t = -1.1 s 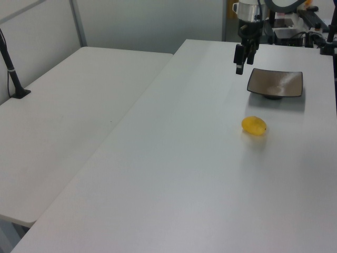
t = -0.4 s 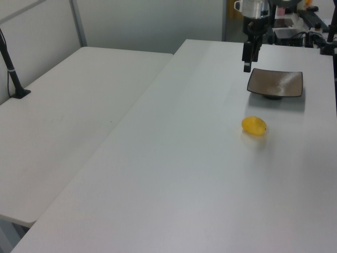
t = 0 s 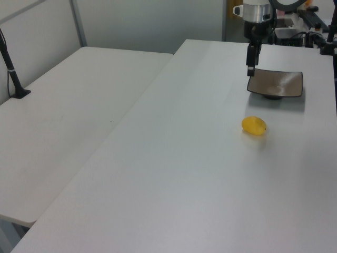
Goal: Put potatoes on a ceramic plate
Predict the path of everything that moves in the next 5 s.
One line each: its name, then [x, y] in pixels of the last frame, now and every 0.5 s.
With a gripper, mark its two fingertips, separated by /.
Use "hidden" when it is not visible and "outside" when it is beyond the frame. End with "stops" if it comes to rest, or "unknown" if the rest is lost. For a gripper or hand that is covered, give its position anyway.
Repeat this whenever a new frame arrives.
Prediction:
yellow potato: [254, 125] [254, 125] [254, 125] [254, 125] [254, 125] [255, 125] [254, 115] [256, 95] [263, 84] [269, 85] [279, 82]
gripper: [255, 65]/[251, 76] [254, 80]/[251, 91] [261, 95]/[257, 106] [260, 106]/[251, 117] [261, 117]/[252, 128] [258, 123]/[251, 130] [256, 113]/[249, 120] [259, 93]/[252, 99] [268, 80]/[261, 86] [270, 75]/[260, 83] [269, 74]/[259, 81]

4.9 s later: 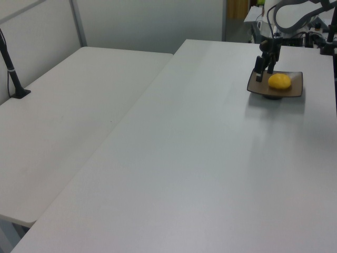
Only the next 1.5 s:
gripper: [270, 74]/[259, 82] [269, 64]/[259, 71] [264, 60]/[257, 68] [254, 62]/[247, 72]

